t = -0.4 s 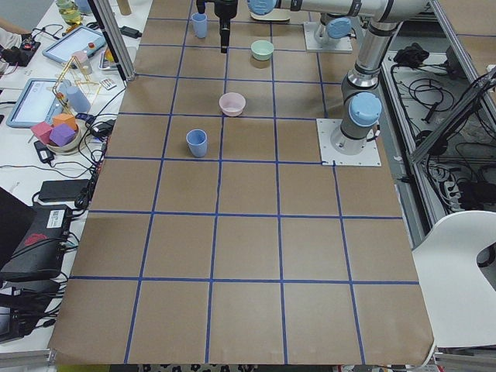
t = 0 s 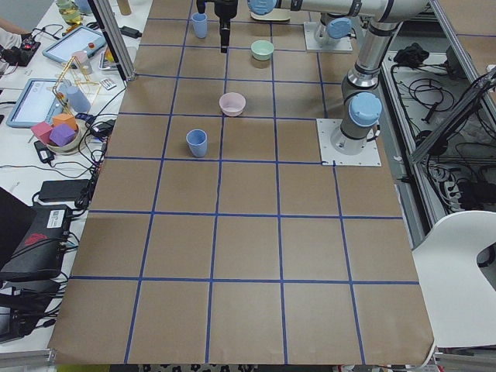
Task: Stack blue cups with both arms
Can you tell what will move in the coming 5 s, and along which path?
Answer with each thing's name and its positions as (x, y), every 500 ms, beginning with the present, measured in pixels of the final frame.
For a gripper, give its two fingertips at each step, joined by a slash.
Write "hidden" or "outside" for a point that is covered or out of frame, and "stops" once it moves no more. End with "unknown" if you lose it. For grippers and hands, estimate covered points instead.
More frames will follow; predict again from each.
blue cup: (197, 143) (197, 143) (197, 143) (197, 143) (197, 143) (205, 118) (218, 80) (228, 67) (237, 69) (246, 70) (249, 71)
blue cup: (199, 25) (199, 25) (199, 25) (199, 25) (199, 25) (199, 25) (199, 25) (200, 25) (200, 25) (201, 26) (211, 27)
right gripper: (224, 53)/(224, 50) (217, 77)/(217, 73) (210, 101)/(209, 97) (203, 121)/(203, 117) (198, 137)/(198, 132) (205, 115)/(205, 111) (218, 75)/(218, 71) (226, 58)/(226, 55) (231, 56)/(231, 53) (237, 53)/(237, 50) (238, 52)/(238, 48)
left gripper: outside outside outside outside outside outside (200, 14)/(200, 11) (200, 15)/(200, 12) (201, 17)/(201, 14) (201, 20)/(201, 16) (211, 21)/(211, 18)

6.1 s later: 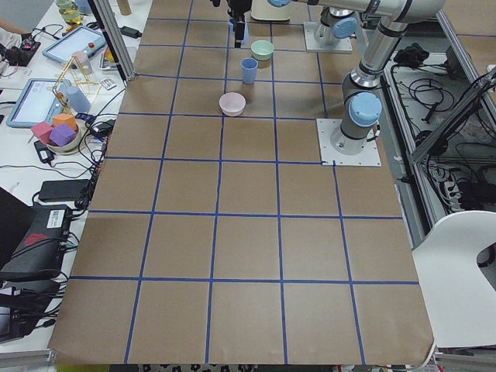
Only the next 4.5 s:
blue cup: (239, 31) (244, 39) (248, 46) (249, 51) (249, 54) (249, 58) (250, 62) stops
left gripper: (238, 25)/(238, 22) (242, 32)/(243, 29) (247, 40)/(248, 36) (247, 44)/(249, 41) (247, 47)/(249, 44) (238, 41)/(239, 38) (229, 35)/(229, 32) outside outside outside

